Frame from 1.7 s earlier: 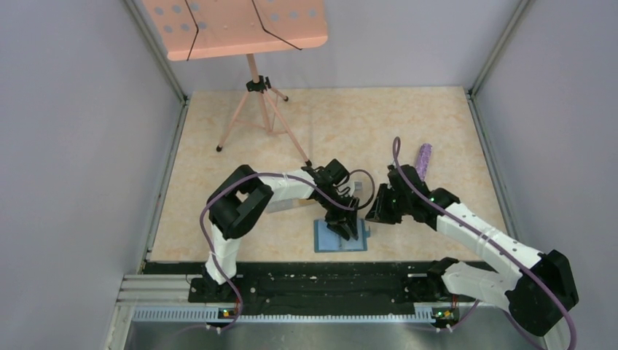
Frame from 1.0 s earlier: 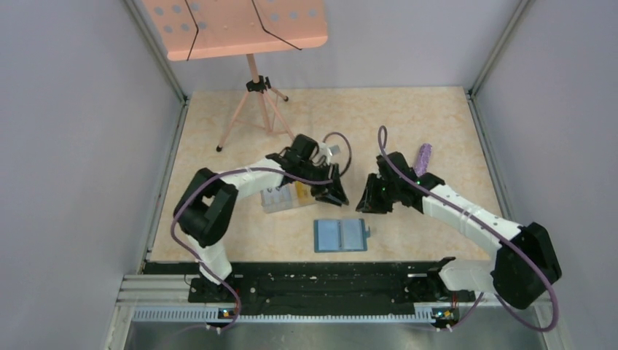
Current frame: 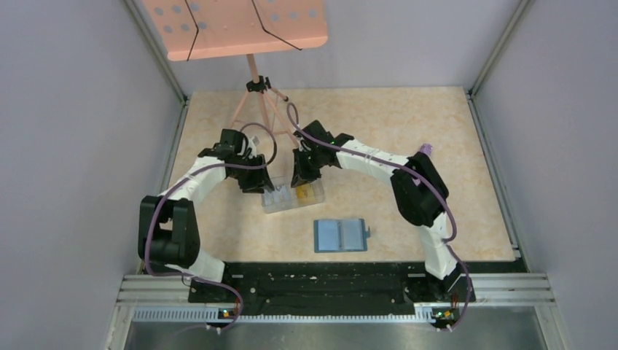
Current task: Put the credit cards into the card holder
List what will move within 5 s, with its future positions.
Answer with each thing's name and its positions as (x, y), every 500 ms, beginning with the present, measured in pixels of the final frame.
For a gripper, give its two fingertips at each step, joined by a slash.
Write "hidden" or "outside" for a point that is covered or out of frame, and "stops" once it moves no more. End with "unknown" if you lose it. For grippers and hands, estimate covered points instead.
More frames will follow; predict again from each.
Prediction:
robot's left gripper: (264, 191)/(273, 189) (264, 198)/(274, 196) (265, 202)/(275, 200) (268, 202)/(278, 199) (270, 201)/(277, 198) (273, 199)/(279, 197) (274, 196)/(281, 194) (276, 196)/(282, 194) (280, 193)/(285, 191) (292, 193)/(296, 192) (285, 196)/(294, 194)
robot's right gripper: (292, 186)/(292, 186) (290, 194)/(290, 194) (290, 198)/(290, 198) (285, 199)/(285, 199) (285, 198)/(285, 198) (291, 196)/(291, 196) stops

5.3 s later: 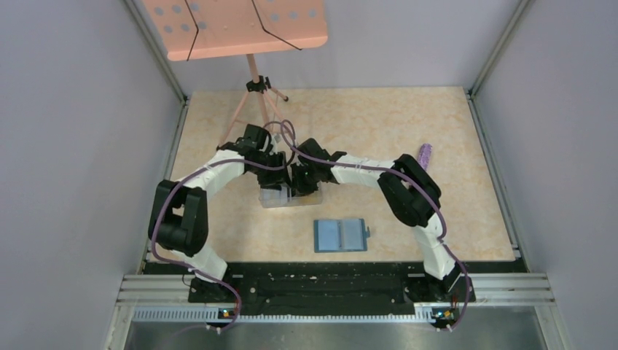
silver credit card: (275, 191) (275, 191) (275, 191) (275, 190) (274, 190) (274, 189) (275, 189) (283, 184) (295, 179) (306, 176) (319, 189)
robot's left gripper: (281, 188)/(291, 186) (274, 187)/(285, 183) (276, 188)/(287, 185) (275, 191)/(282, 189) (272, 190)/(275, 190) (274, 191)/(274, 191) (278, 190)/(278, 190) (278, 171)/(278, 171) (294, 176)/(294, 176) stops
robot's right gripper: (290, 198)/(290, 198) (287, 199)/(287, 199) (284, 197)/(284, 197) (283, 196)/(283, 196) (282, 196)/(282, 196) (282, 196)/(282, 196) (287, 186)/(287, 186) (300, 167)/(311, 169) (316, 176)/(326, 178) (310, 174)/(313, 175) (308, 177)/(308, 177)

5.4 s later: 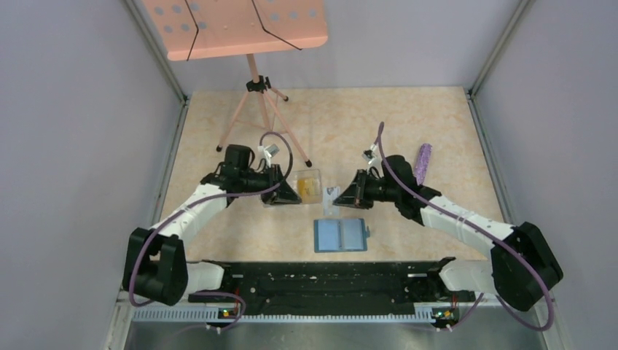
silver credit card: (331, 201) (349, 229) (343, 231) (340, 232) (339, 235) (337, 237) (335, 234) stops
robot's left gripper: (300, 201)/(301, 200) (307, 232)/(307, 232) (307, 238)/(307, 238) (310, 239)/(310, 239) stops
robot's right gripper: (334, 201)/(335, 201) (353, 227)/(353, 227) (345, 229)/(346, 229) (342, 232)/(342, 232) (341, 235)/(341, 235) (339, 236)/(339, 236) (338, 232)/(338, 232) (335, 235)/(335, 235) (327, 230)/(335, 231) (326, 233)/(340, 235) (325, 238)/(327, 239)

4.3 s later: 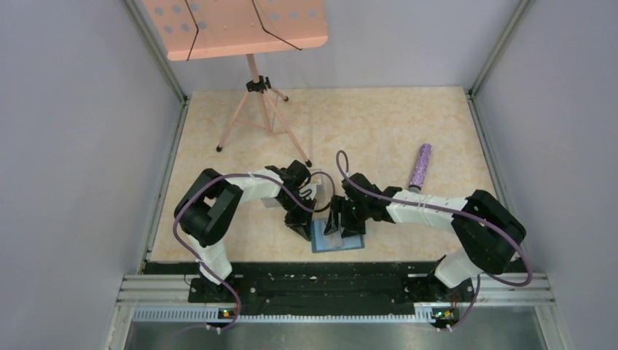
blue card holder: (338, 235) (339, 234) (338, 236) (337, 236) (335, 236) (335, 236) (335, 236) (335, 236) (335, 236) (340, 236) (324, 231)
silver credit card: (332, 234) (332, 234) (330, 235) (327, 235) (324, 236) (322, 236) (322, 236) (322, 236) (322, 236) (328, 236) (313, 230)
robot's left gripper: (310, 239)/(310, 239) (311, 239)/(311, 239) (310, 235)/(311, 235) (311, 234)/(312, 234) (311, 234)/(312, 234) (303, 222)/(314, 222) (304, 225)/(315, 222) (298, 230)/(312, 228) (305, 235)/(318, 231) (318, 234)/(318, 234) (304, 226)/(304, 226)
robot's right gripper: (326, 233)/(341, 235) (325, 237)/(330, 238) (325, 233)/(334, 234) (328, 236)/(340, 237) (329, 238)/(331, 238) (326, 231)/(333, 231) (352, 240)/(352, 240) (351, 241)/(351, 242) (353, 243)/(353, 243) (354, 243)/(354, 243) (344, 230)/(344, 230)

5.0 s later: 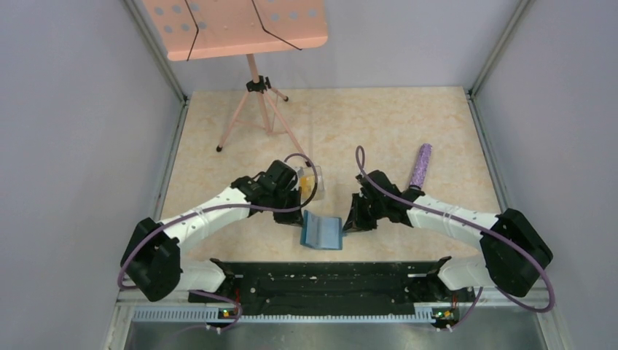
blue card holder: (323, 231) (328, 235) (334, 240) stops
silver credit card: (312, 229) (317, 232) (323, 235) hidden hidden hidden hidden hidden hidden hidden hidden
robot's left gripper: (303, 225)/(303, 225) (313, 225)/(314, 225) (324, 227)/(327, 227) (338, 237)/(347, 236) (340, 243)/(343, 243) (338, 242)/(344, 241) (342, 244)/(349, 244) (349, 240)/(351, 240) (344, 237)/(344, 237) (338, 237)/(338, 237) (337, 236)/(337, 236)

